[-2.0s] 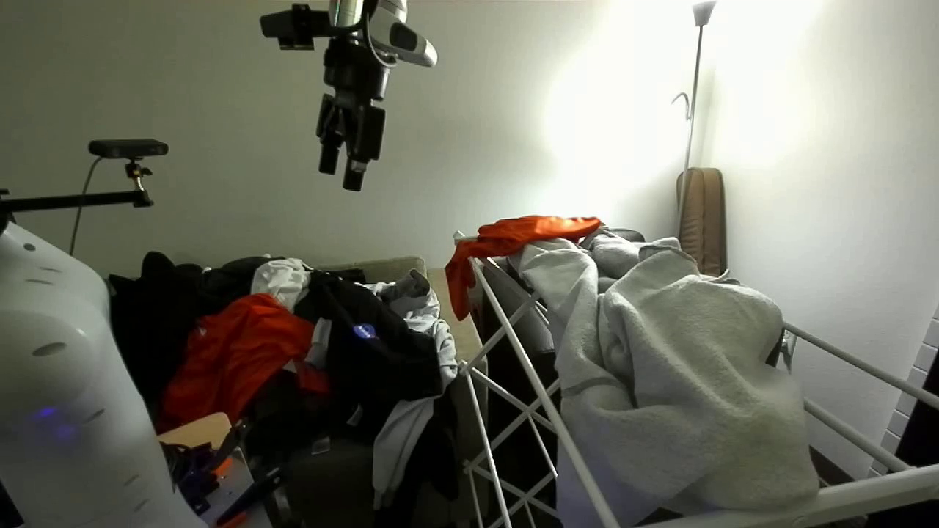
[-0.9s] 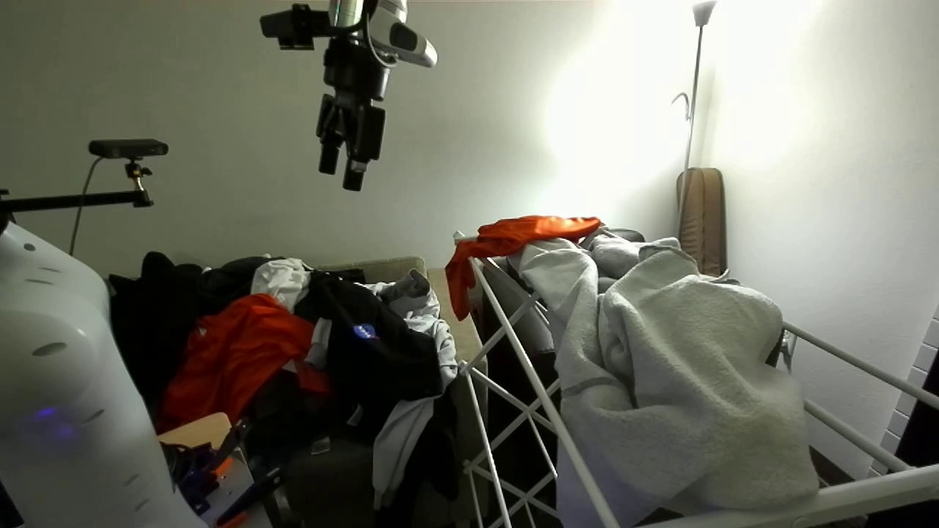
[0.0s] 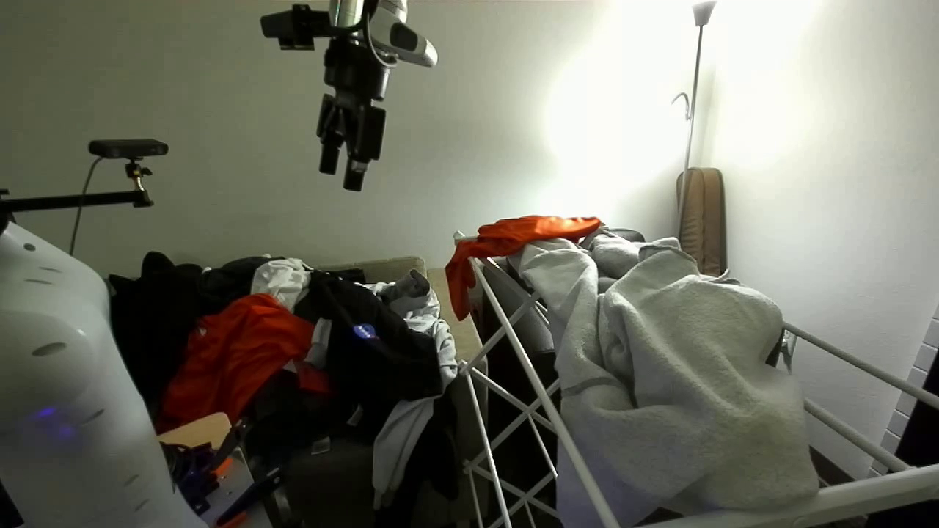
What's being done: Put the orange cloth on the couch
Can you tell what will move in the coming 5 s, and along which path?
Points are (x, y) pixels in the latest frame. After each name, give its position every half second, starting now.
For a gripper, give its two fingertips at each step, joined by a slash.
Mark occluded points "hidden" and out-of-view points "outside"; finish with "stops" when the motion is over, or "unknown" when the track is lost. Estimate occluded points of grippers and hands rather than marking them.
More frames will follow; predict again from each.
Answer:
gripper: (351, 189)/(329, 175) (365, 191)/(341, 178) (398, 186)/(369, 176) (442, 175)/(405, 169) (483, 186)/(443, 183) (514, 189)/(472, 188) (529, 199)/(489, 198) (539, 204)/(498, 205) (544, 212)/(502, 214) (539, 215)/(498, 217) (537, 221)/(496, 222)

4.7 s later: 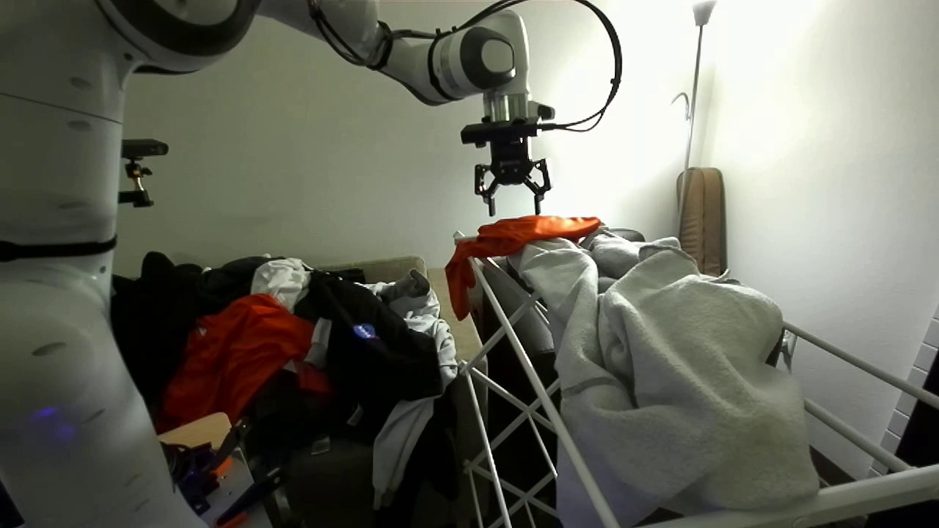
orange cloth: (511, 246) (511, 246) (511, 248) (509, 249) (508, 251) (506, 249) (502, 246) (480, 250) (459, 253) (442, 255) (426, 257)
gripper: (536, 215)/(495, 216) (544, 229)/(502, 229) (542, 238)/(508, 236) (529, 243)/(516, 241) (521, 246)/(520, 245) (512, 226)/(511, 226) (488, 211)/(486, 211) (454, 209)/(453, 209) (428, 204)/(427, 204) (410, 205)/(408, 205) (389, 204)/(388, 205)

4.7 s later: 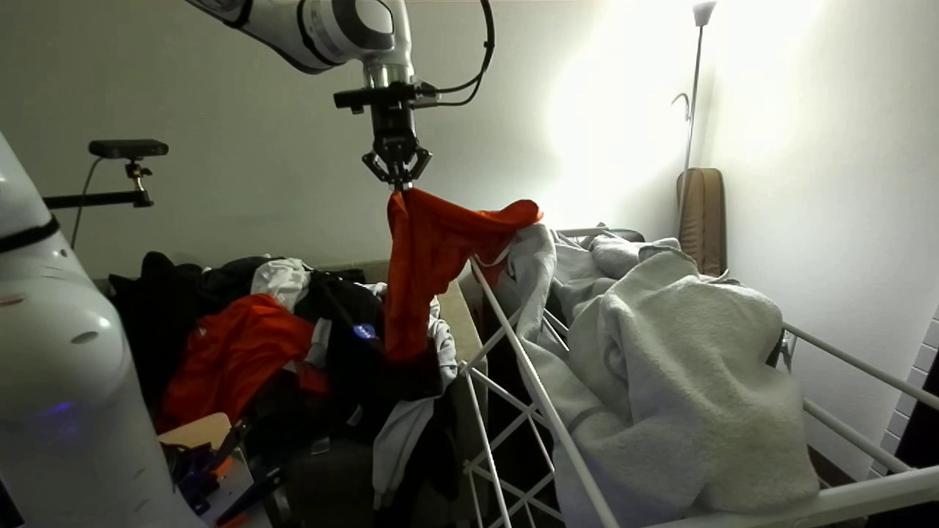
orange cloth: (436, 255) (422, 258) (406, 260) (366, 269) (343, 278) (359, 270) (348, 269) (341, 270) stops
gripper: (403, 204)/(402, 205) (383, 205)/(382, 205) (362, 209)/(360, 209) (340, 210)/(339, 211) (332, 207)/(331, 207) (335, 199)/(333, 199) (334, 193)/(333, 193) (334, 193)/(333, 193) (334, 193)/(333, 193) (334, 194)/(333, 194) (320, 196)/(319, 196)

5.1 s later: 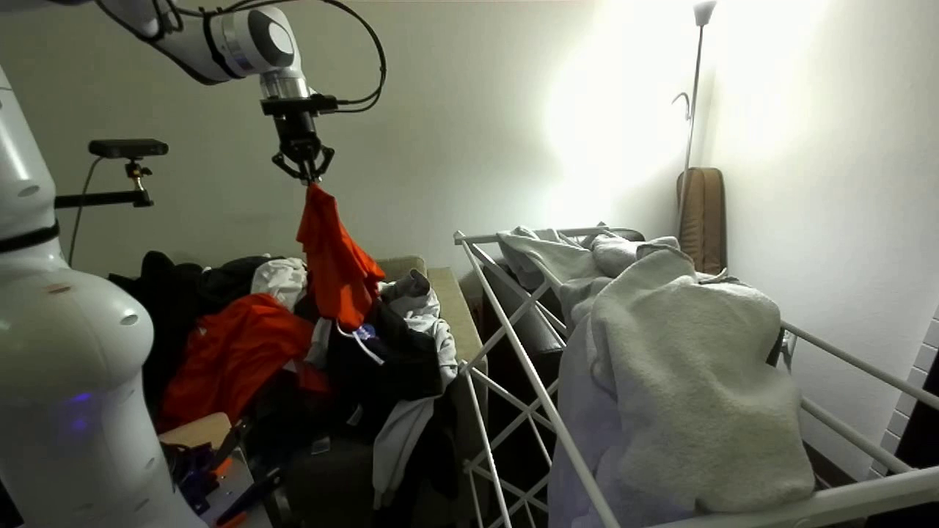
orange cloth: (337, 264) (314, 261) (312, 260) (310, 260) (306, 260) (305, 260) (308, 280) (310, 297) stops
gripper: (316, 196)/(315, 197) (310, 195)/(309, 196) (306, 195)/(305, 195) (306, 195)/(305, 195) (301, 200)/(300, 200) (298, 200)/(297, 200) (300, 200)/(297, 201) (315, 195)/(297, 201) (316, 182)/(282, 190) (306, 187)/(268, 195) (305, 201)/(266, 209)

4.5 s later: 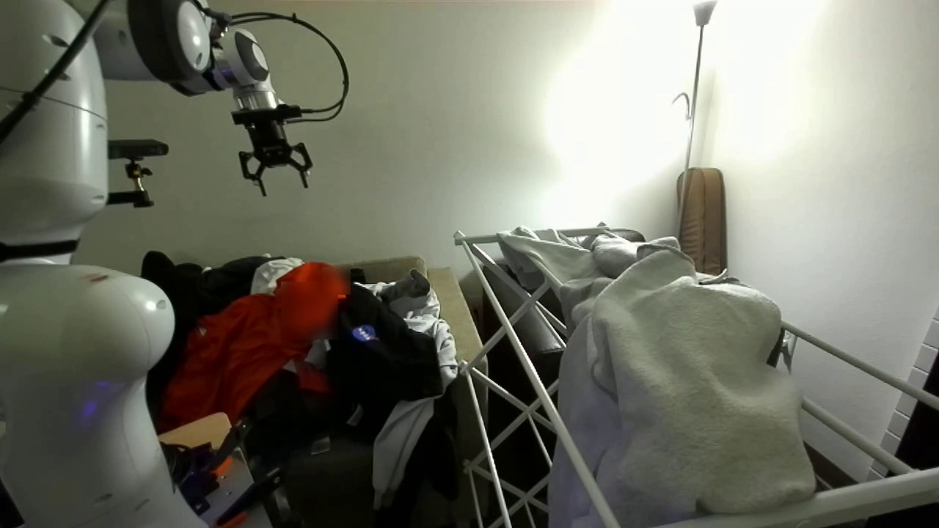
gripper: (305, 188)/(268, 196) (305, 202)/(266, 209) (300, 212)/(261, 219) (301, 213)/(264, 220) (317, 210)/(281, 217) (335, 209)/(302, 215) (354, 207)/(323, 211) (362, 200)/(335, 200) (365, 201)/(341, 199) (362, 199)/(338, 197) (325, 174)/(295, 177)

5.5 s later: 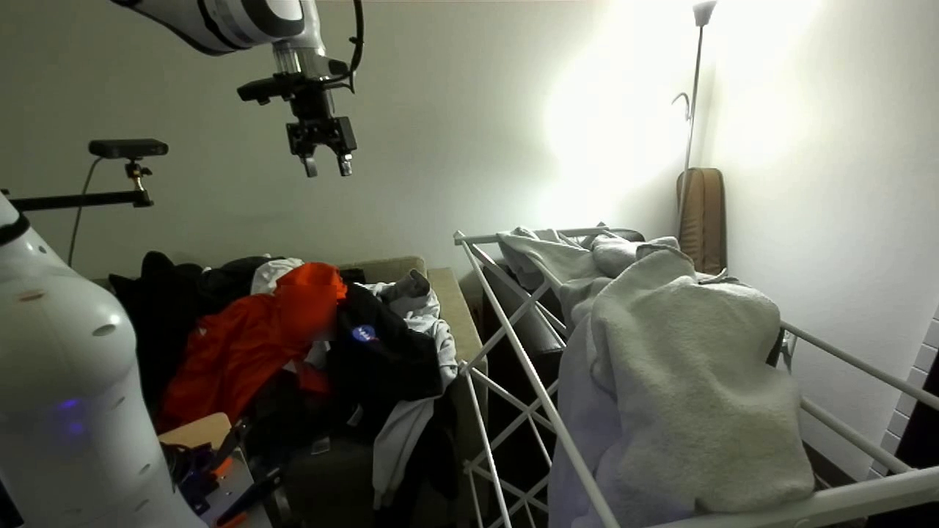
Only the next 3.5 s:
gripper: (345, 176)/(315, 177) (361, 179)/(332, 179) (360, 179)/(331, 179) (365, 178)/(339, 178) (396, 174)/(375, 171) (414, 173)/(391, 175) stops

